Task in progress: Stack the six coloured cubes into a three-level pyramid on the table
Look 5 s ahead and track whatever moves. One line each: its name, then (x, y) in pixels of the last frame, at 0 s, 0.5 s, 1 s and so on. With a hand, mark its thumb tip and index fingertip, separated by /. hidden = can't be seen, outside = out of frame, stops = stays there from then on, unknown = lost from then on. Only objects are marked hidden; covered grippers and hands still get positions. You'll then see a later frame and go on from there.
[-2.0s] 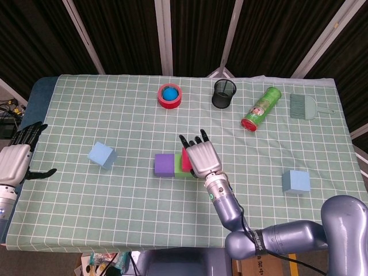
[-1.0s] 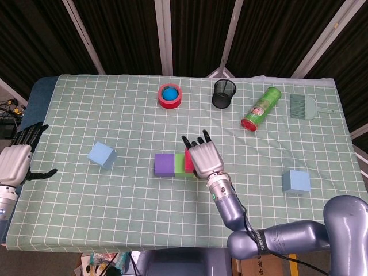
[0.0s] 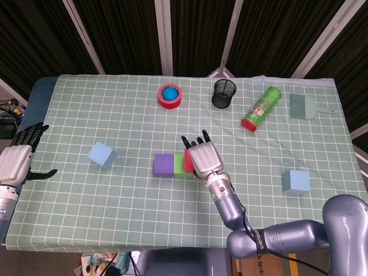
left robot hand: (57, 170)/(48, 125) (57, 170)/(49, 126) (57, 171)/(49, 126) (58, 171)/(50, 127) (58, 171)/(51, 127) (58, 171)/(51, 127) (58, 171)/(51, 127) (58, 171)/(51, 127) (59, 172)/(52, 127) (62, 174)/(56, 130) (65, 178)/(61, 134)
right robot hand: (194, 171)/(182, 136) (193, 171)/(181, 136) (192, 172)/(180, 137) (192, 171)/(180, 136) (193, 171)/(182, 137) (193, 171)/(182, 137) (194, 172)/(183, 139) (198, 176)/(186, 143) (218, 177)/(207, 144) (256, 183)/(252, 149) (300, 194)/(304, 158)

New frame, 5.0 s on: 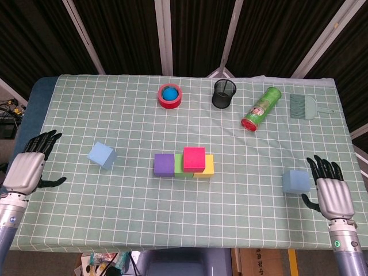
light blue cube: (102, 156) (102, 156) (102, 156) (102, 156) (103, 155) (106, 154) (106, 154) (106, 154) (106, 154) (106, 153) (106, 149)
left robot hand: (66, 178)/(61, 134) (76, 173)/(77, 129) (93, 173)/(99, 133) (98, 171)/(106, 134) (100, 166)/(109, 131) (106, 163)/(116, 129) (100, 164)/(108, 130) (102, 163)/(111, 131) (101, 162)/(112, 131) (103, 161)/(112, 129) (102, 158)/(112, 122)

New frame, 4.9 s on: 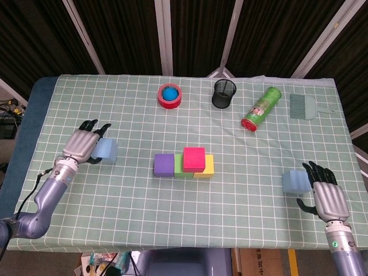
light blue cube: (105, 150) (117, 147) (142, 153) (157, 160) (159, 159) (162, 159) (164, 159) (167, 159) (169, 158) stops
left robot hand: (101, 159)/(110, 124) (114, 157)/(125, 119) (139, 162)/(152, 124) (155, 168)/(168, 131) (158, 169)/(170, 132) (160, 169)/(172, 132) (164, 169)/(175, 132) (166, 169)/(177, 132) (168, 168)/(178, 130) stops

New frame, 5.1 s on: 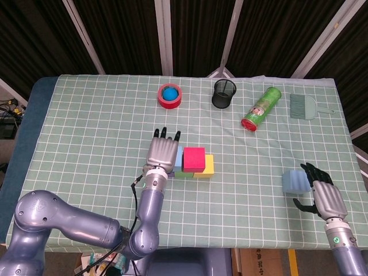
left robot hand: (170, 168)/(179, 132) (171, 169)/(180, 132) (171, 169)/(180, 132) (171, 169)/(180, 133) (172, 171)/(180, 134) (172, 172)/(180, 133) (169, 167)/(175, 126) (143, 164)/(143, 120) (103, 163)/(95, 117) (80, 176)/(68, 131) (74, 176)/(60, 131)
right robot hand: (294, 199)/(301, 164) (294, 199)/(301, 164) (294, 199)/(301, 164) (293, 199)/(301, 164) (293, 199)/(301, 164) (293, 199)/(300, 165) (294, 199)/(301, 164) (294, 199)/(300, 165) (292, 200)/(297, 166) (289, 198)/(292, 163) (290, 196)/(292, 162)

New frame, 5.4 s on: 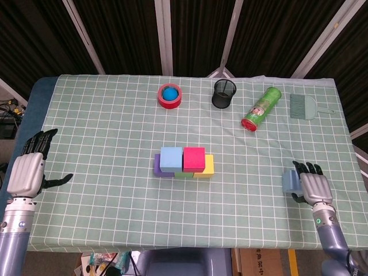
light blue cube: (296, 182) (296, 184) (288, 175) (267, 155) (226, 154) (209, 156) (202, 154) (191, 152) (188, 152) stops
left robot hand: (72, 175)/(57, 129) (74, 175)/(58, 129) (73, 175)/(58, 129) (73, 175)/(60, 130) (67, 169)/(51, 124) (60, 164)/(41, 117) stops
right robot hand: (293, 194)/(293, 162) (294, 193)/(297, 162) (286, 186)/(289, 151) (267, 167)/(267, 129) (227, 166)/(221, 127) (208, 167)/(204, 129) (201, 165)/(198, 126) (189, 164)/(186, 125) (185, 165)/(182, 125) stops

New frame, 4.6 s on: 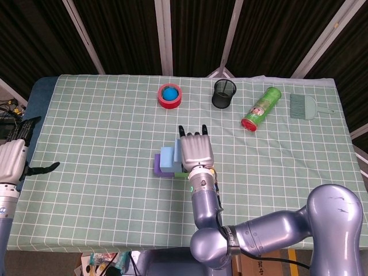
left robot hand: (59, 163)/(41, 117) (60, 163)/(41, 118) (60, 163)/(42, 118) (60, 163)/(43, 118) (60, 163)/(43, 118) (61, 164)/(43, 118) (61, 164)/(44, 118) (60, 163)/(43, 118) (62, 166)/(45, 120) (64, 170)/(48, 122) (49, 182)/(31, 138)
right robot hand: (183, 166)/(180, 126) (183, 165)/(180, 125) (181, 166)/(179, 126) (181, 167)/(178, 127) (180, 166)/(177, 126) (180, 167)/(178, 127) (179, 168)/(176, 129) (179, 168)/(175, 131) (211, 168)/(211, 131) (251, 167)/(255, 130) (294, 185)/(304, 149)

